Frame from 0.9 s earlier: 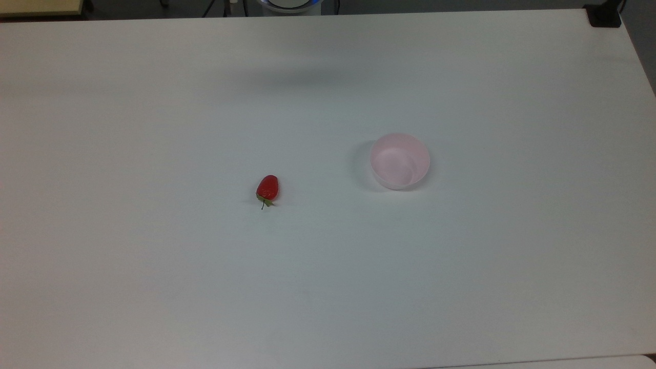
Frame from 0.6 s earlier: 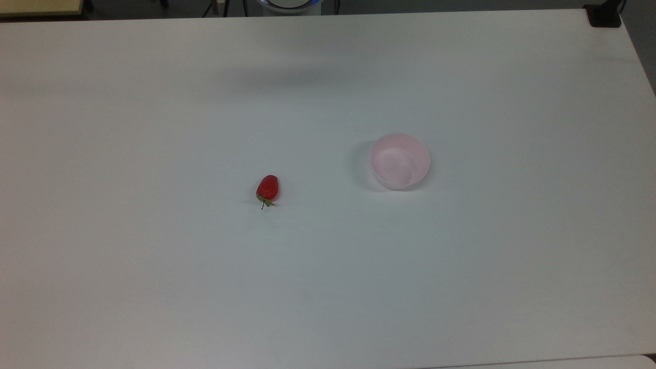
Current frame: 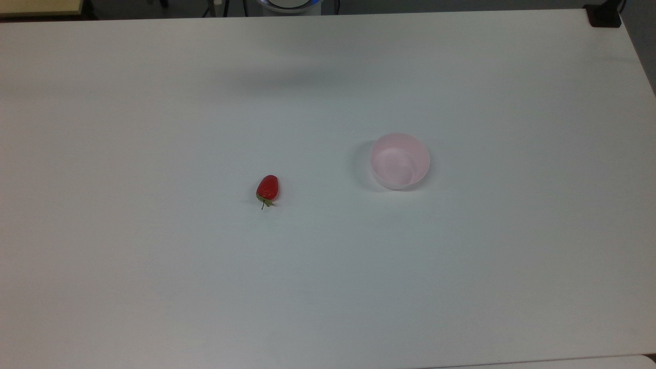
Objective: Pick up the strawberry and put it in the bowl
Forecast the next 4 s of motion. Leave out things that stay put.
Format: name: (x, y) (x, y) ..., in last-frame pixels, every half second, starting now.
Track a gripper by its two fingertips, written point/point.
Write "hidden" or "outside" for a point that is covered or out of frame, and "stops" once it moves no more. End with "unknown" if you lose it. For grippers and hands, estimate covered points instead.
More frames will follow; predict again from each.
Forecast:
red strawberry: (268, 191) (268, 191) (268, 191) (268, 191) (268, 191) (294, 182) (362, 157) (405, 151) (407, 163)
black robot gripper: outside (194, 72)/(255, 78) (254, 156)/(305, 164) (256, 176)/(297, 185) (254, 188)/(285, 196) (281, 184)/(305, 190) (347, 161)/(373, 165) (384, 149)/(416, 154) (372, 150)/(422, 158)

